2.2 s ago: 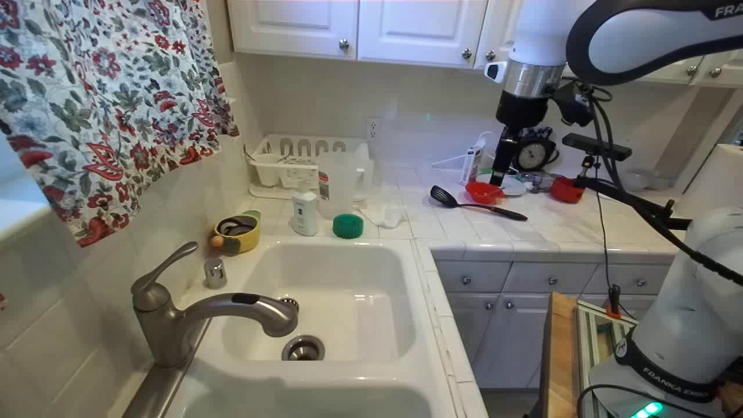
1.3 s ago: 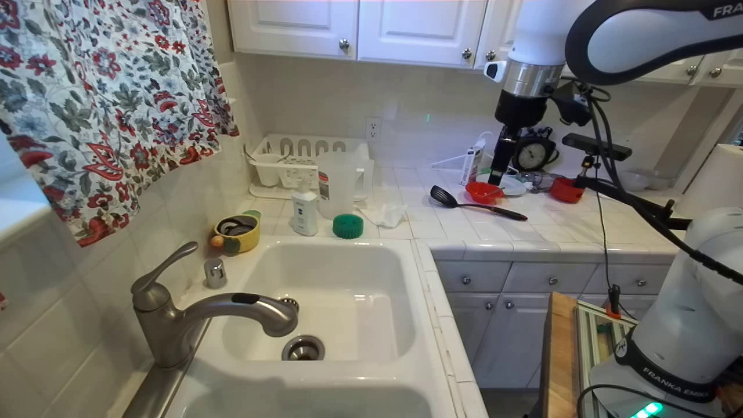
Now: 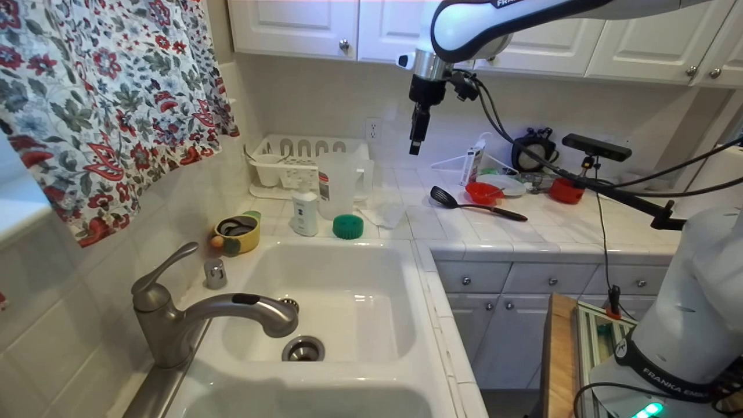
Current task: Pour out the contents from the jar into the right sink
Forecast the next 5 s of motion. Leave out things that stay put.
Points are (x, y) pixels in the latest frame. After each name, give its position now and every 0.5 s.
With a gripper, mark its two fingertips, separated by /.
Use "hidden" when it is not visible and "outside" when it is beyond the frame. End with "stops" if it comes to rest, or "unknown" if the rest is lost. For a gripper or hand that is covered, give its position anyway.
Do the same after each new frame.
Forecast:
gripper: (414, 139)/(414, 153) (412, 142)/(412, 156) (388, 145)/(390, 155) (380, 147)/(378, 157) (372, 153)/(364, 162) (369, 154)/(360, 163) (367, 155)/(358, 164) (366, 159)/(357, 169) (363, 160)/(355, 170) (360, 165)/(356, 172) (360, 167)/(358, 171)

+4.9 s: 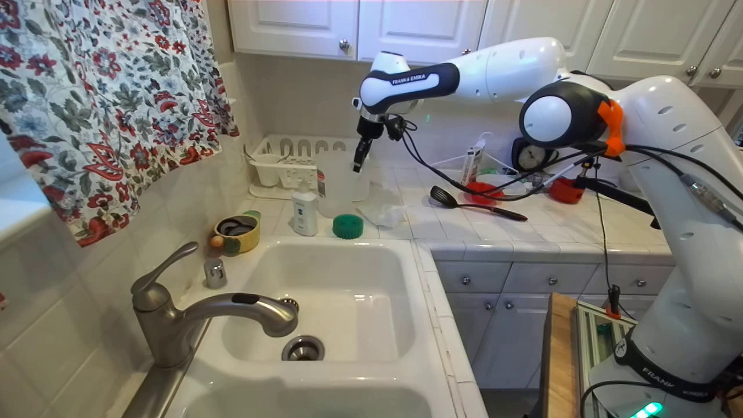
clear plastic pitcher: (337, 183) (337, 183) (333, 166) (340, 157) (360, 156) (358, 149) (365, 166) (375, 176) (379, 173) (391, 163) (400, 136)
gripper: (360, 167)/(358, 171) (360, 166)/(357, 170) (355, 151)/(353, 154) (365, 139)/(364, 144) (384, 131)/(385, 137) (378, 120)/(380, 129) (381, 136)/(386, 146) (383, 147)/(391, 157) (383, 146)/(390, 156) (398, 130)/(407, 140) (402, 102)/(412, 111)

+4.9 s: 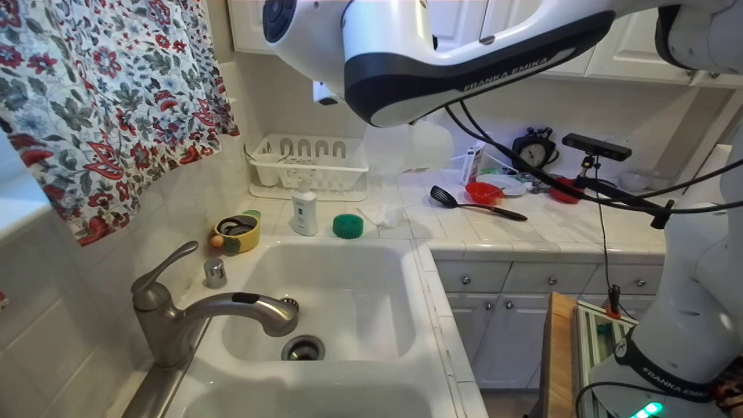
clear plastic pitcher: (406, 146) (382, 108) (358, 111) (350, 109) (344, 103) (341, 99) (340, 98) (334, 87) (365, 104) (361, 129) (347, 134)
gripper: (406, 108)/(416, 117) (377, 85)/(389, 93) (343, 83)/(358, 88) (335, 78)/(350, 83) (326, 74)/(342, 79) (321, 67)/(338, 71) (321, 65)/(338, 69) (325, 70)/(341, 75) (365, 64)/(377, 70) (369, 93)/(378, 99) (353, 98)/(360, 106)

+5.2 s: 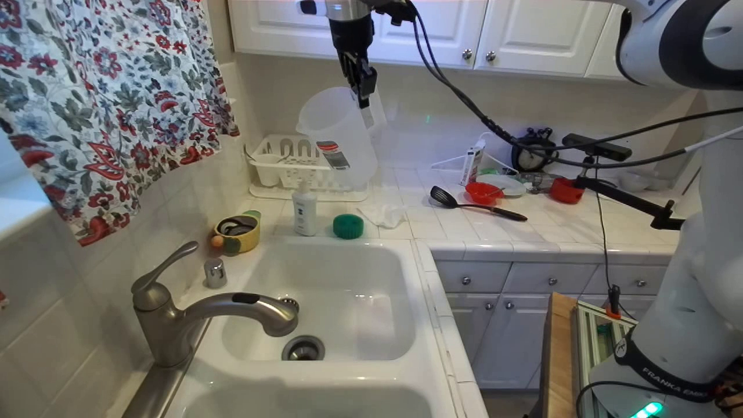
clear plastic pitcher: (341, 134) (355, 143) (368, 152) (377, 159) (376, 164) (381, 169) (387, 174) (392, 185) (389, 192) (383, 197) (382, 191)
gripper: (360, 97)/(365, 105) (392, 108)/(393, 115) (403, 114)/(402, 120) (392, 133)/(388, 138) (395, 136)/(389, 138) (401, 138)/(392, 140) (402, 148)/(390, 150) (403, 160)/(392, 161) (402, 170)/(391, 171) (393, 175)/(382, 175) (389, 171)/(378, 170)

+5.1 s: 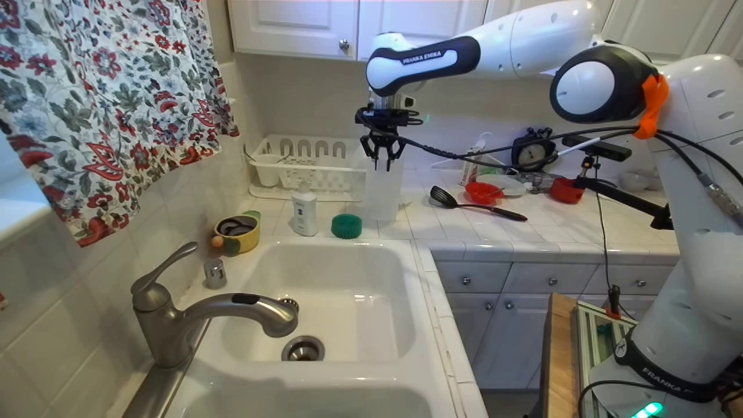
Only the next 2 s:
gripper: (389, 170)/(379, 169) (390, 173)/(380, 173) (383, 175)/(373, 175) (381, 177)/(370, 177) (387, 168)/(361, 168)

